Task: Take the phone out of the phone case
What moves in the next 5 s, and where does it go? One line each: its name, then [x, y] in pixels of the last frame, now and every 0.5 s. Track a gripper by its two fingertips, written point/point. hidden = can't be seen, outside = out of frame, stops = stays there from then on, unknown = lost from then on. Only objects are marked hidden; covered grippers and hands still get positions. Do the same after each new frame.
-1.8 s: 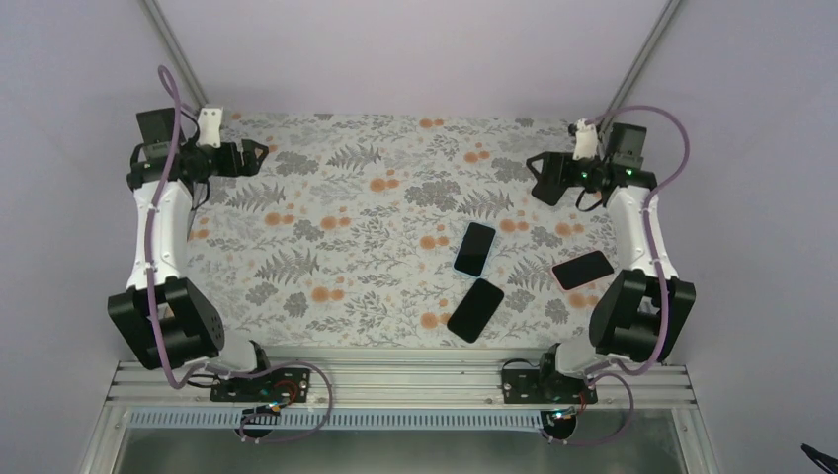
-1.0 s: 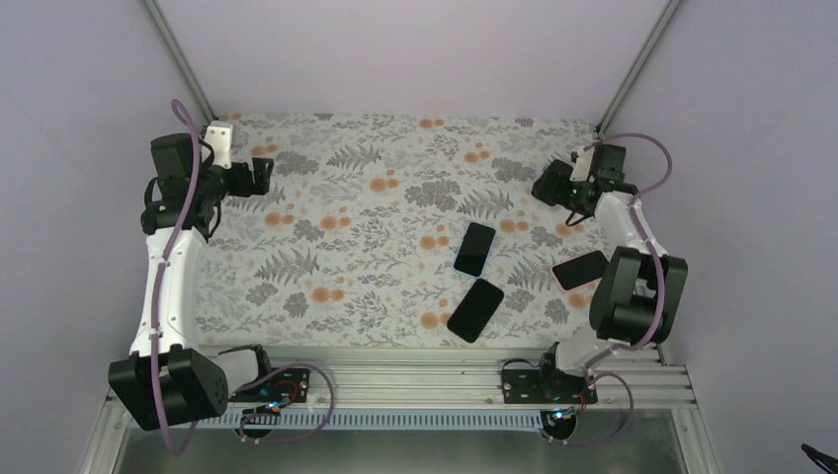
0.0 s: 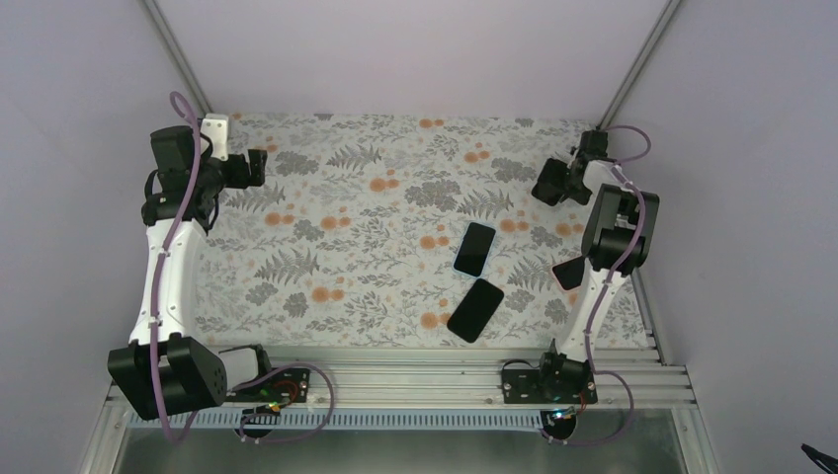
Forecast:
black phone in black case: [551, 182] [550, 182] [529, 183] [499, 191] [497, 192] [495, 192] [495, 192] [495, 192] [495, 192] [493, 194] [477, 188]
robot's right gripper: [542, 178]/[572, 194] [541, 170]/[570, 184] [509, 177]/[540, 177] [476, 193]/[505, 180] [481, 202]/[508, 188] [488, 201]/[507, 189] [486, 207]/[513, 189] [485, 202]/[512, 186] [484, 202]/[507, 189] [486, 200]/[505, 189] [476, 198]/[496, 186]

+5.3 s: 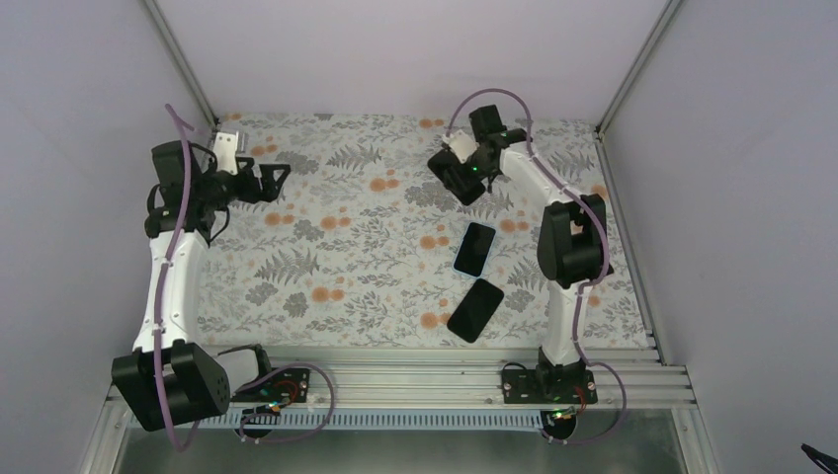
black phone in black case: [456, 177] [405, 179] [376, 184] [365, 188] [359, 192] [369, 219] [387, 253] [397, 269] [401, 274] [393, 220] [396, 212]
robot's left gripper: [253, 161]/[289, 168] [296, 174]/[316, 174] [327, 185]/[341, 183] [343, 183]/[345, 183] [338, 185]/[340, 186] [346, 210]/[347, 212] [374, 245]/[374, 248] [388, 261]/[388, 264] [391, 254]/[391, 268] [369, 204]/[375, 244] [363, 196]/[368, 233]
robot's right gripper: [447, 186]/[466, 172] [397, 191]/[414, 172] [368, 197]/[385, 174] [357, 202]/[373, 178] [357, 210]/[379, 176] [392, 240]/[404, 207] [403, 258]/[409, 235] [400, 266]/[403, 255] [404, 265]/[404, 263] [402, 211]/[403, 209] [412, 194]/[412, 192]

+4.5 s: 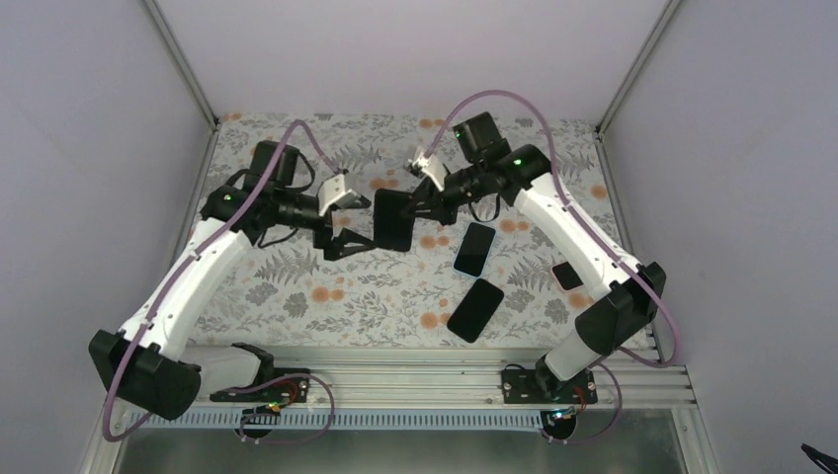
black phone in black case: [393, 220] [396, 212] [399, 206] [396, 199] [393, 193] [392, 187] [392, 188] [395, 187] stops
robot's left gripper: [370, 205]/[375, 245] [363, 195]/[368, 233] [371, 212]/[370, 233] [376, 217]/[376, 222] [373, 211]/[373, 214] [371, 206]/[371, 208] [366, 200]/[366, 214] stops
robot's right gripper: [402, 213]/[403, 210] [412, 194]/[412, 191] [415, 195]/[414, 192] [412, 190]/[412, 188] [407, 197]/[404, 184] [393, 195]/[390, 186] [391, 188]/[390, 186] [398, 185]/[397, 184] stops

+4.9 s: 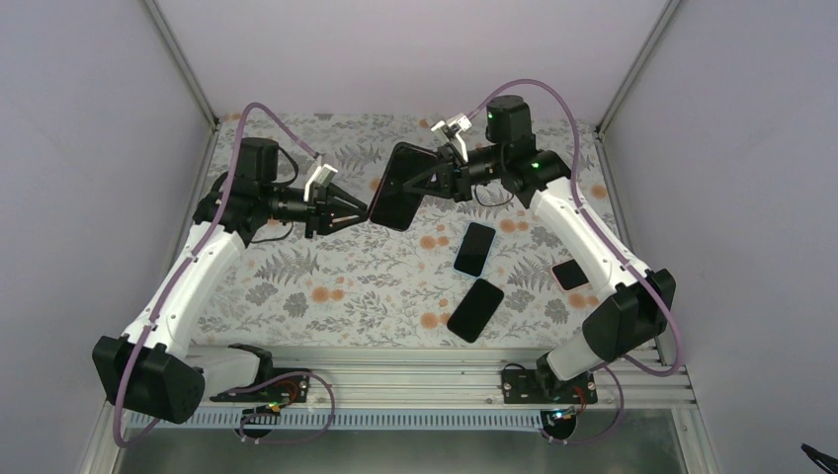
black phone in black case: [402, 186] [401, 188] [401, 191] [400, 194] [395, 205] [389, 216] [404, 203] [407, 200] stops
robot's left gripper: [365, 208]/[366, 215] [365, 207]/[366, 213] [365, 207]/[367, 213] [367, 207]/[368, 213] [374, 197]/[375, 205] [380, 200]/[379, 212] [371, 211]/[371, 227] [370, 214]/[369, 238] [371, 209]/[371, 231] [371, 203]/[373, 224] [371, 203]/[373, 222]
robot's right gripper: [403, 187]/[403, 185] [404, 187]/[403, 185] [404, 190]/[403, 188] [399, 197]/[399, 194] [394, 209]/[393, 207] [388, 218]/[387, 216] [408, 201]/[407, 199] [410, 199]/[409, 197] stops

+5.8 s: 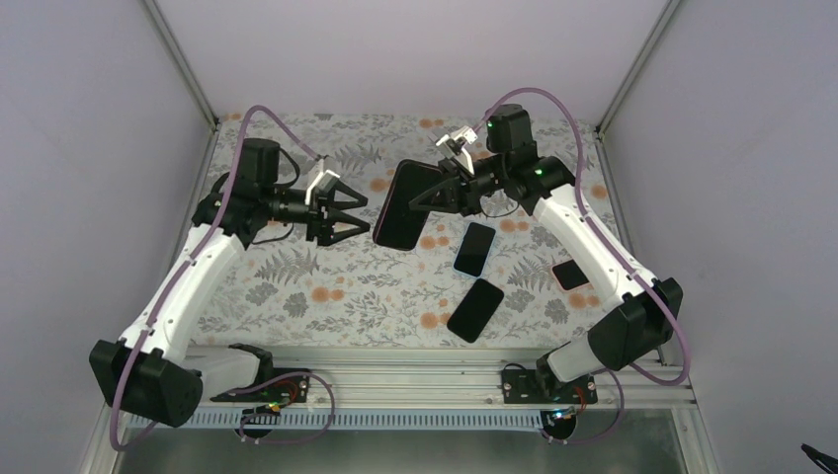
robot's left gripper: [366, 202]/[368, 226] [367, 204]/[365, 234] [371, 205]/[369, 232] [375, 210]/[373, 237] [376, 213]/[373, 239] [375, 214]/[372, 237] [369, 204]/[375, 223] [378, 198]/[382, 218] [387, 204]/[389, 222] [394, 212]/[395, 226] [396, 218]/[396, 226]
robot's right gripper: [409, 204]/[408, 203] [409, 204]/[408, 202] [407, 203]/[405, 202] [406, 203]/[405, 201] [407, 205]/[405, 203] [408, 206]/[406, 204] [408, 200]/[407, 197] [405, 205]/[404, 202] [403, 214]/[402, 212] [402, 221]/[400, 218] [397, 222]/[396, 220]

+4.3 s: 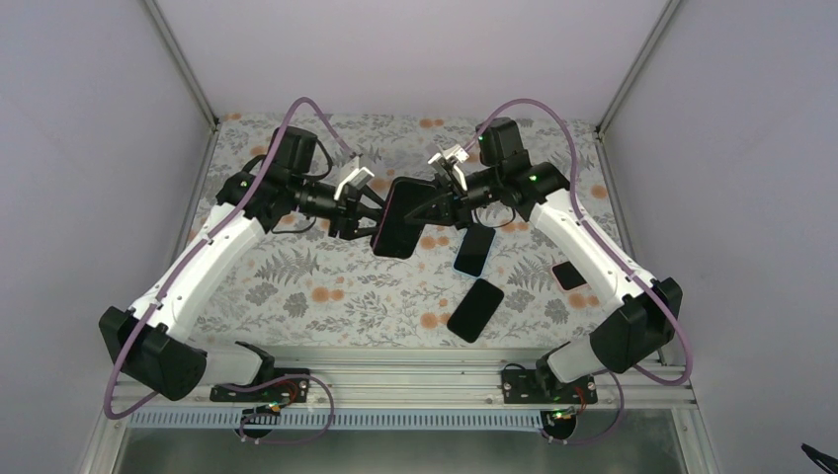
black phone in black case: [403, 217] [399, 220] [395, 211] [377, 193] [354, 172] [339, 159] [331, 156] [327, 158] [327, 158] [332, 160] [334, 160]
robot's left gripper: [393, 211]/[394, 227] [395, 214]/[396, 225] [392, 215]/[392, 219] [374, 194]/[375, 195] [351, 176]/[352, 177] [335, 159]/[336, 158] [330, 165]/[331, 163] stops
robot's right gripper: [403, 220]/[402, 218] [398, 222]/[396, 219] [394, 215]/[394, 213] [395, 177]/[395, 159] [396, 177]/[403, 161] [382, 169]/[395, 153] [354, 166]/[375, 140] [330, 189]/[349, 161] [330, 179]/[348, 153] [333, 176]/[348, 152] [336, 170]/[343, 155]

